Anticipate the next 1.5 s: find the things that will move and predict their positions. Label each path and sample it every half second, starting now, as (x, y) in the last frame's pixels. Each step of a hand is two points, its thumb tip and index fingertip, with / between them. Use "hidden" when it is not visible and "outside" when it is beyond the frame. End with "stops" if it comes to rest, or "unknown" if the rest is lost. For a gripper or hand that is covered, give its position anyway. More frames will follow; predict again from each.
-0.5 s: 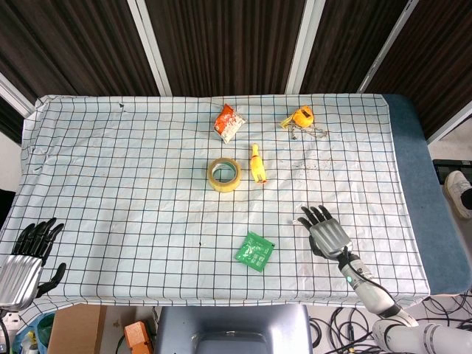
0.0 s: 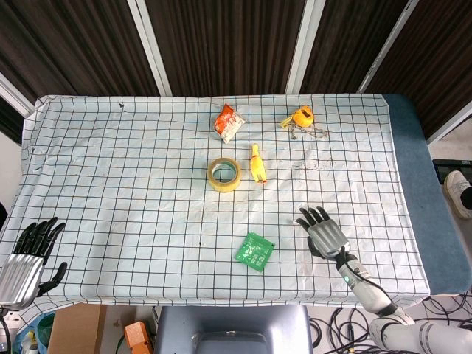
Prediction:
right robot hand: (310, 237)/(297, 220) (310, 239)/(298, 222) (321, 247)/(307, 229) (390, 278)/(381, 243)

